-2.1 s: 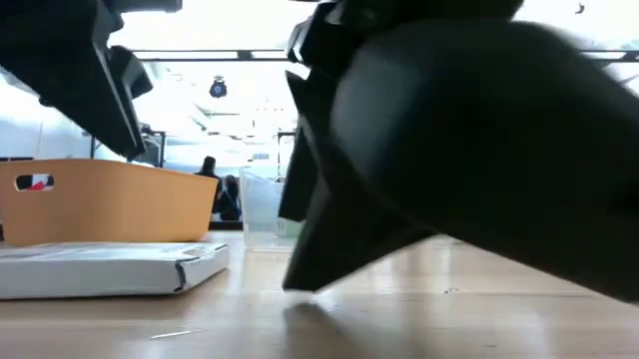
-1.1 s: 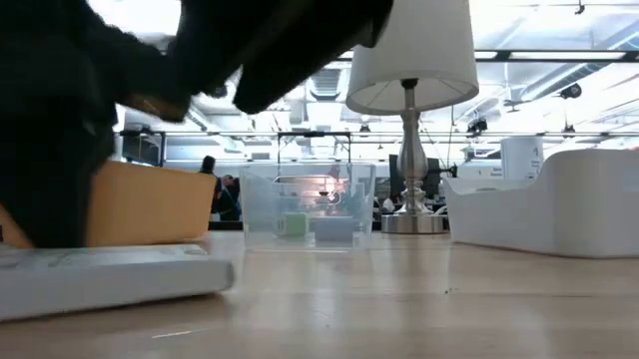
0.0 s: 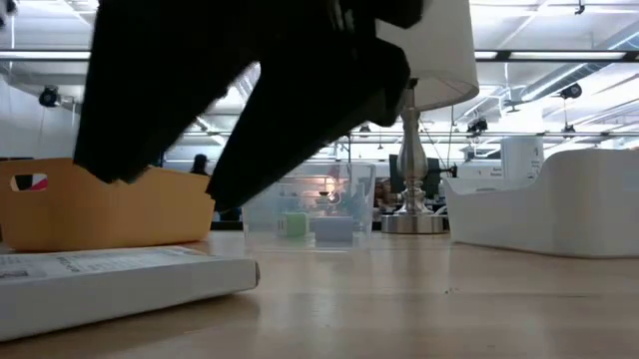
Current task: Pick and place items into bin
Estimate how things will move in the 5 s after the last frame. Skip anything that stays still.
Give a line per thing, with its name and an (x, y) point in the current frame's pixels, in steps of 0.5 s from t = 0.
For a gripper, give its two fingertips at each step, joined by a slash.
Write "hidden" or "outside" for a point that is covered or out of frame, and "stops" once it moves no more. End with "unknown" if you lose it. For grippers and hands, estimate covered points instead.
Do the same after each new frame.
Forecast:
flat white cardboard box: (96, 285) (102, 285) (102, 285) (102, 278) (99, 272) (98, 271) (94, 242) (90, 205) (327, 30) (448, 85) (451, 44)
robot's left gripper: outside outside outside (9, 287)/(9, 287) outside outside outside (92, 100)/(92, 100) outside outside outside
robot's right gripper: (103, 177)/(211, 204) (120, 199)/(223, 217) (128, 206)/(224, 222) (169, 257)/(247, 254) (254, 286)/(270, 243) (226, 298)/(220, 234) (209, 296)/(199, 250) (200, 221)/(199, 214) (372, 38)/(372, 38) (504, 89)/(507, 89) outside

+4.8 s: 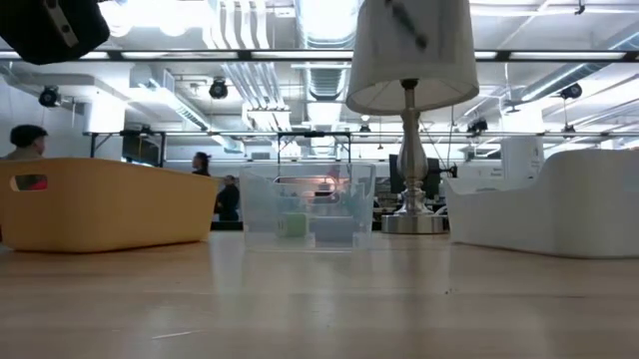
flat white cardboard box: (416, 12) (502, 92) (541, 162) hidden hidden hidden hidden hidden hidden hidden hidden
robot's left gripper: outside outside outside outside outside outside (229, 15)/(229, 14) (173, 28)/(173, 28) (150, 36)/(150, 36) (151, 28)/(150, 28) (156, 36)/(156, 36)
robot's right gripper: outside (533, 45)/(536, 48) (557, 129)/(565, 133) (633, 164)/outside (510, 30)/(525, 52) (455, 22)/(461, 39) (463, 76)/(469, 89) (495, 88)/(499, 100) (512, 107)/(515, 118) (505, 128)/(508, 137) (505, 130)/(509, 137)

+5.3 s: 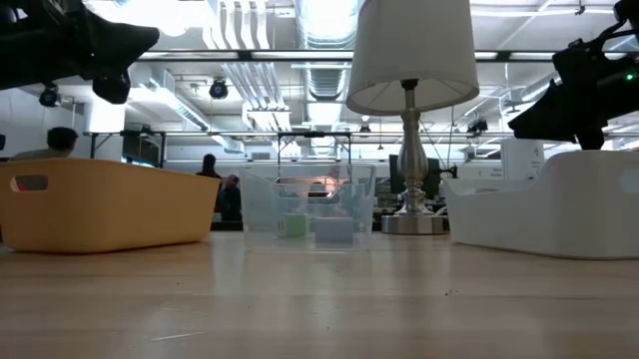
robot's left gripper: (159, 43)/(159, 43) (164, 53)/(164, 52) (165, 56)/(165, 56) (165, 56)/(165, 56) (166, 59)/(166, 59) (160, 70)/(160, 70) (164, 78)/(164, 78) (169, 92)/(169, 92) (171, 103)/(171, 103) (172, 108)/(172, 108) (172, 108)/(172, 108)
robot's right gripper: (504, 129)/(509, 136) (509, 132)/(511, 138) (524, 14)/(514, 18) (519, 48)/(507, 54) stops

